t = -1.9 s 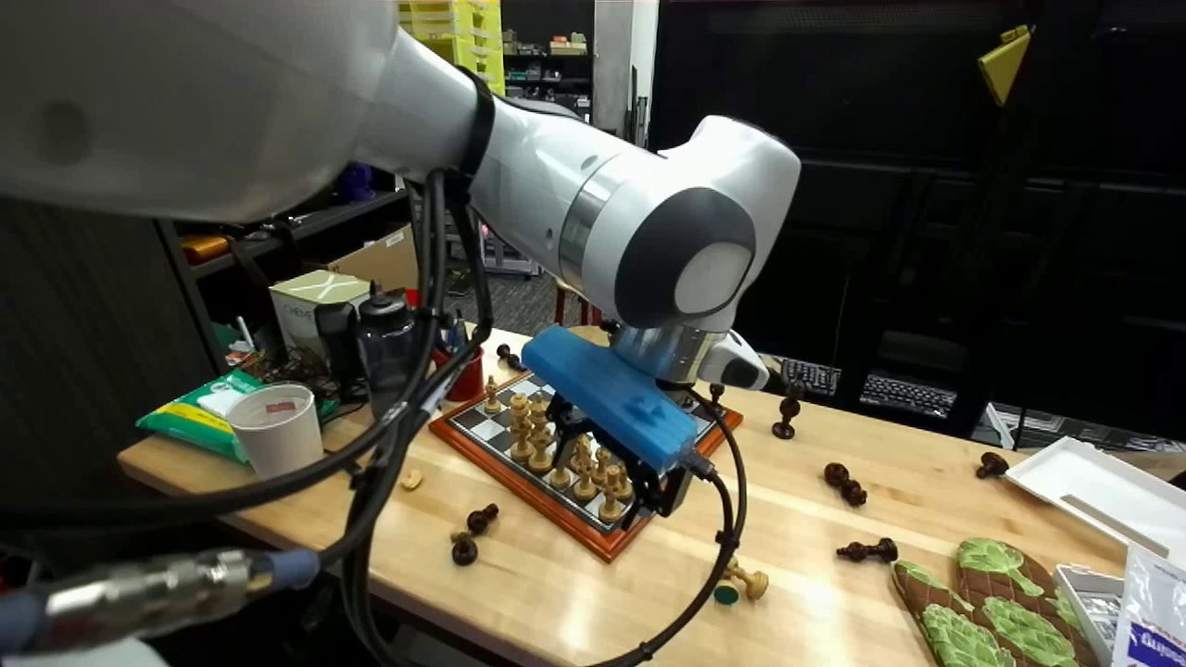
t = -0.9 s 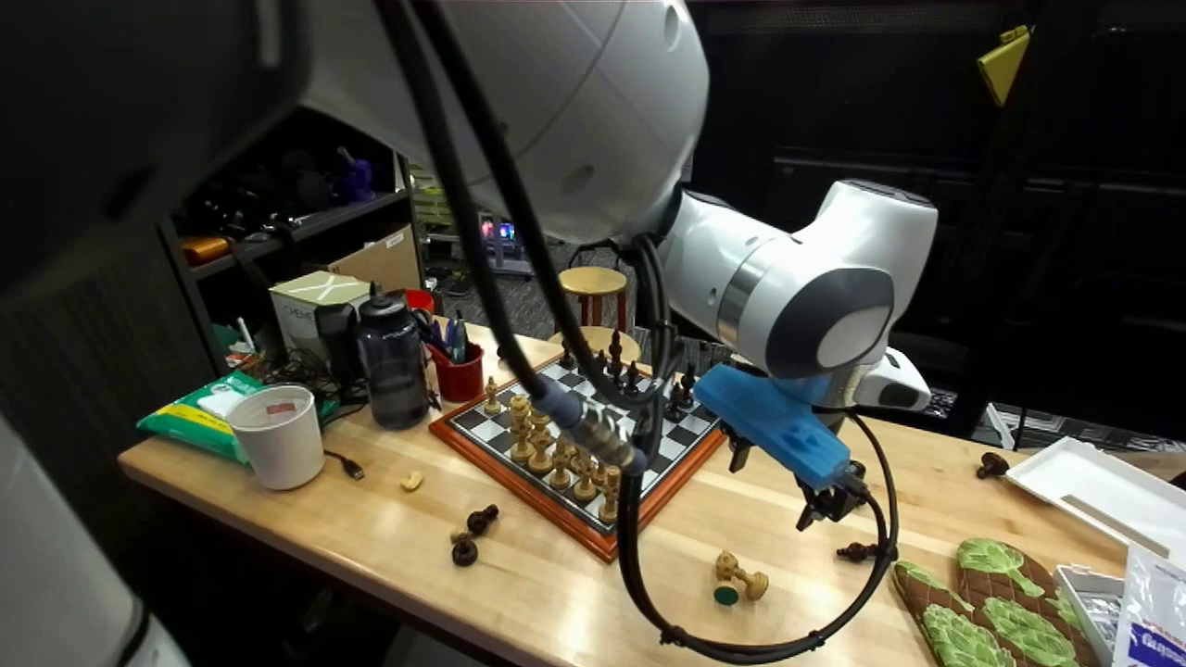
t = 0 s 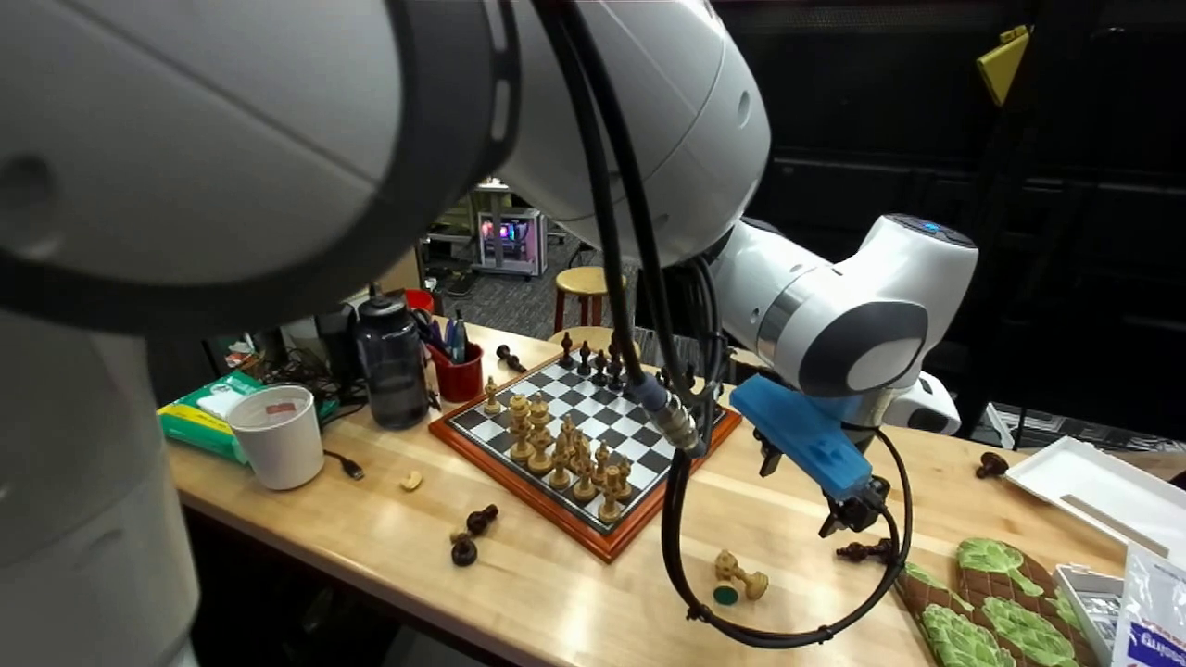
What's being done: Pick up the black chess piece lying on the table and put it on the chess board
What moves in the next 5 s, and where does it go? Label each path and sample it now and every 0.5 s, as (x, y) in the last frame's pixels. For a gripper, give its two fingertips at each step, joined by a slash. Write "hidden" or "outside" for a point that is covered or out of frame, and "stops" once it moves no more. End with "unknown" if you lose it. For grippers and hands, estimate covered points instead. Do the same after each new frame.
black chess pawn: (867, 550) (867, 550) (867, 550) (867, 550) (866, 549) (832, 524) (762, 492) (730, 484) (726, 479) (752, 484) (771, 495)
gripper: (822, 532)/(767, 477) (851, 555)/(802, 498) (875, 569)/(829, 510) (869, 568)/(839, 528) (859, 561)/(848, 546) (832, 539)/(821, 524) (753, 501)/(740, 489) (729, 493)/(713, 484) (729, 490)/(712, 481) (745, 490)/(731, 478) (771, 509)/(761, 496)

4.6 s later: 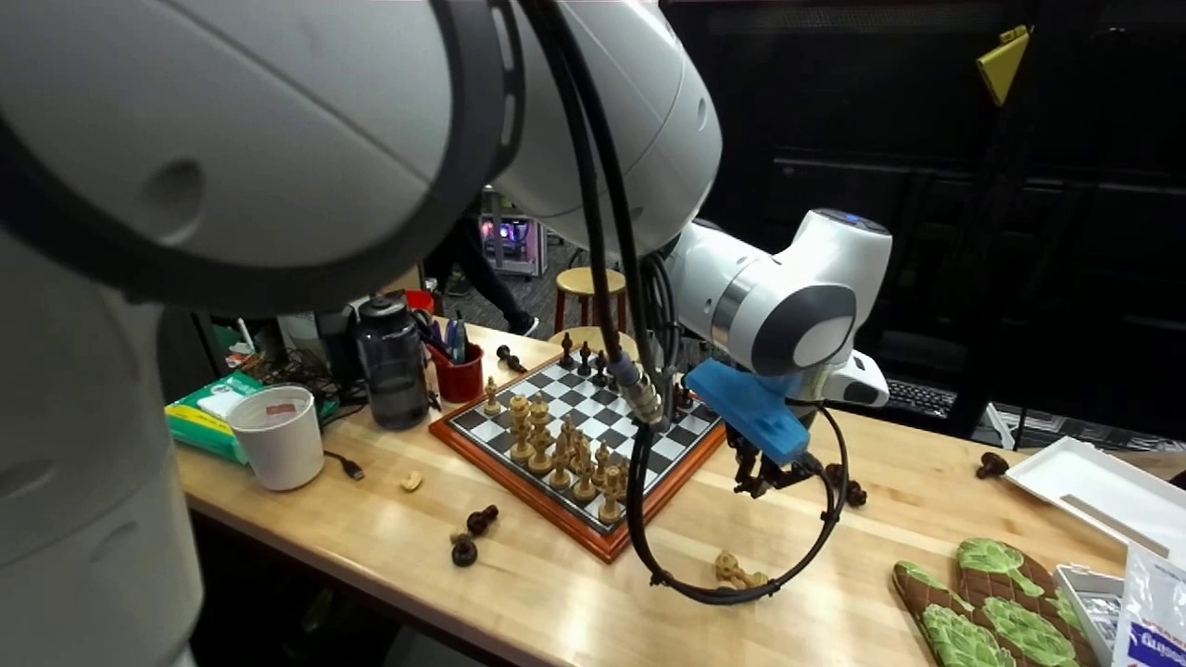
black chess pawn: (758, 485) (775, 498) (780, 497) (780, 498) (780, 498) (780, 498) (780, 498) (780, 498) (779, 498) (775, 496) (762, 485)
gripper: (754, 493)/(741, 481) (772, 511)/(762, 498) (773, 509)/(765, 496) (782, 511)/(762, 478) (786, 511)/(753, 461) (791, 513)/(760, 463) (790, 512)/(766, 467) (783, 516)/(764, 472) (777, 515)/(762, 477) (772, 503)/(767, 490) (753, 493)/(749, 483)

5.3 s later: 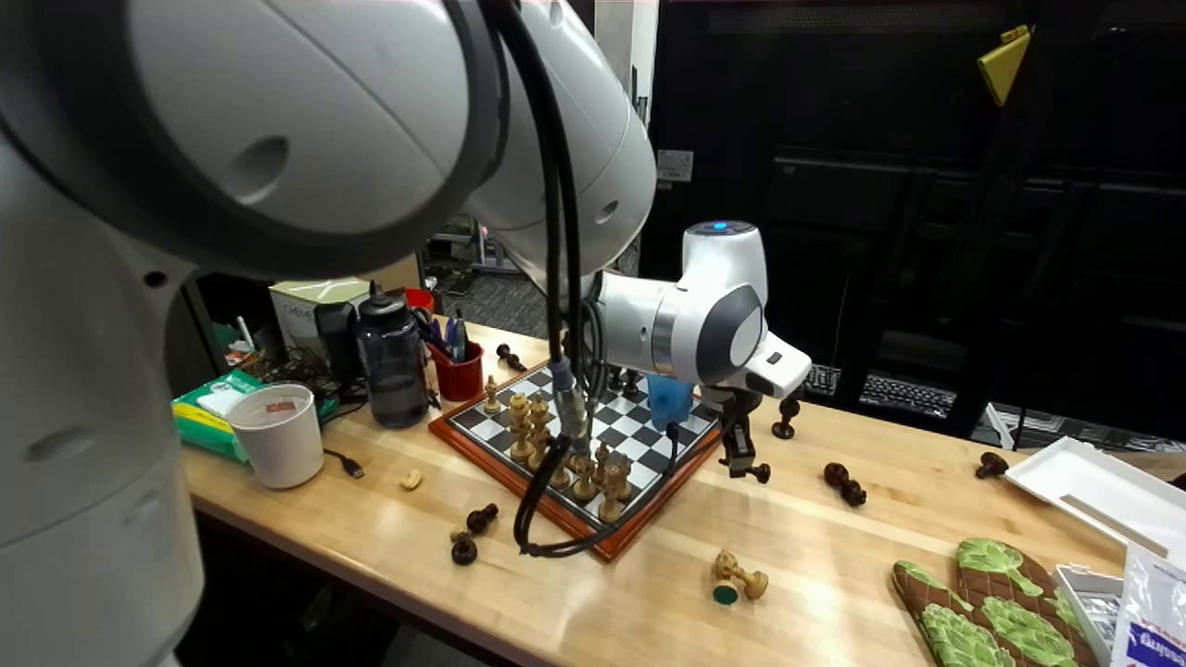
black chess pawn: (749, 472) (743, 443) (717, 439) (709, 458) (710, 468) (716, 478) (721, 485) stops
gripper: (738, 476)/(735, 464) (730, 446)/(728, 431) (707, 447)/(709, 432) (695, 459)/(698, 444) (699, 468)/(702, 454) (707, 477)/(710, 463) (715, 484)/(720, 458) (724, 475)/(726, 423) (737, 447)/(719, 398) (722, 444)/(686, 408) (733, 450)/(681, 431)

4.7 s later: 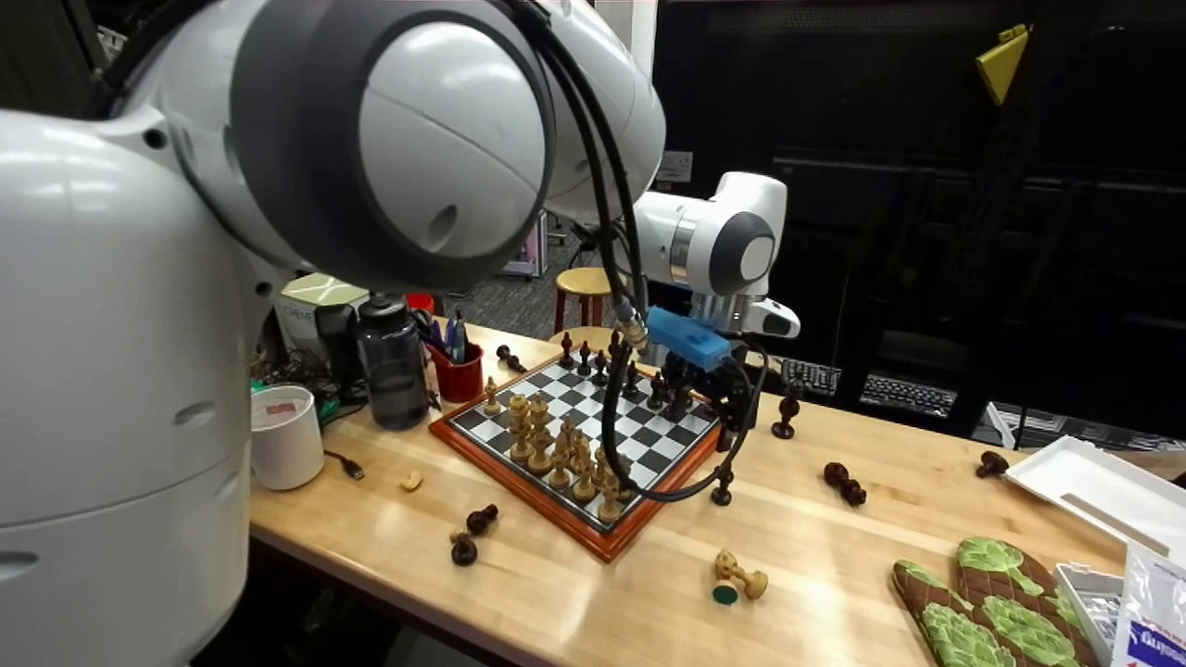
black chess pawn: (723, 485) (723, 485) (723, 485) (723, 485) (723, 485) (723, 485) (723, 485) (723, 485) (720, 467) (717, 438) (710, 404)
gripper: (720, 450)/(678, 420) (743, 442)/(688, 427) (749, 429)/(690, 417) (746, 434)/(686, 421) (746, 439)/(685, 425) (754, 457)/(693, 440) (757, 473)/(697, 453) (740, 477)/(713, 468) (729, 468)/(715, 463) (725, 433)/(711, 429) (713, 400)/(699, 398)

